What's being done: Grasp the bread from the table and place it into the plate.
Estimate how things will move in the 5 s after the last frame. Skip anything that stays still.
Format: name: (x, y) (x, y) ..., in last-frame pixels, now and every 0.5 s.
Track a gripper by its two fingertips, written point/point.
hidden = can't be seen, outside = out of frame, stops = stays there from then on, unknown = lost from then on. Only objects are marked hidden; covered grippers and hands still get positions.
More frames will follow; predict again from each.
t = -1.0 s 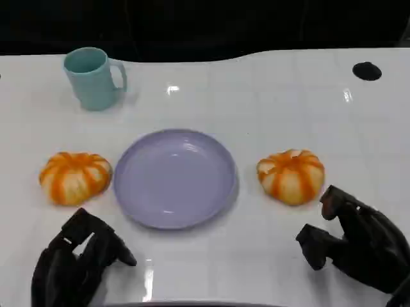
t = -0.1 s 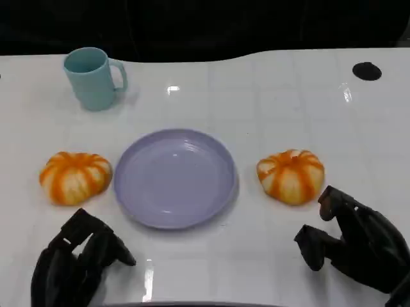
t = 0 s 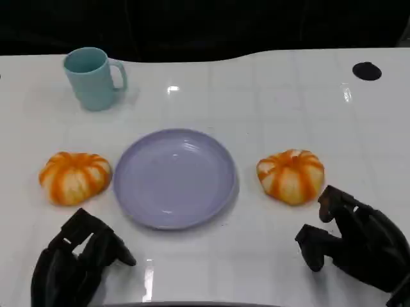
orange-striped bread roll: (291, 177) (291, 177) (291, 177) (291, 177) (291, 177) (291, 177) (287, 175) (277, 178) (270, 183) (268, 170) (243, 132)
left gripper: (134, 263)/(110, 238) (135, 263)/(111, 237) (135, 264)/(112, 238) (136, 262)/(113, 236) (137, 263)/(113, 238) (137, 263)/(113, 237) (137, 262)/(113, 236) (137, 265)/(113, 239) (138, 266)/(113, 240) (138, 266)/(114, 240) (142, 267)/(117, 241)
right gripper: (316, 270)/(325, 220) (311, 225)/(309, 189) (334, 228)/(311, 166) (327, 233)/(296, 162) (314, 222)/(277, 158) (315, 220)/(278, 163) (306, 218)/(271, 162) (285, 212)/(255, 168) (270, 213)/(250, 181) (266, 201)/(251, 170) (241, 165)/(228, 130)

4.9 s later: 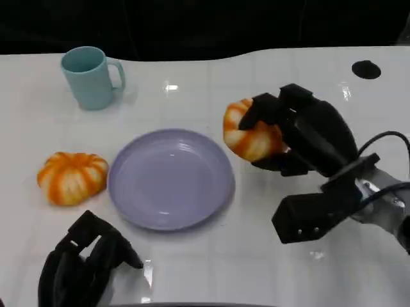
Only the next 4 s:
orange-striped bread roll: (255, 130) (195, 140) (168, 165) (169, 170) (171, 190) (172, 194) stops
right gripper: (252, 163)/(241, 128) (197, 172)/(179, 138) (171, 193)/(148, 160) (174, 195)/(142, 151) (171, 195)/(136, 137) (211, 198)/(177, 130) (252, 203)/(251, 157) (291, 243)/(304, 201) (314, 272)/(331, 228)

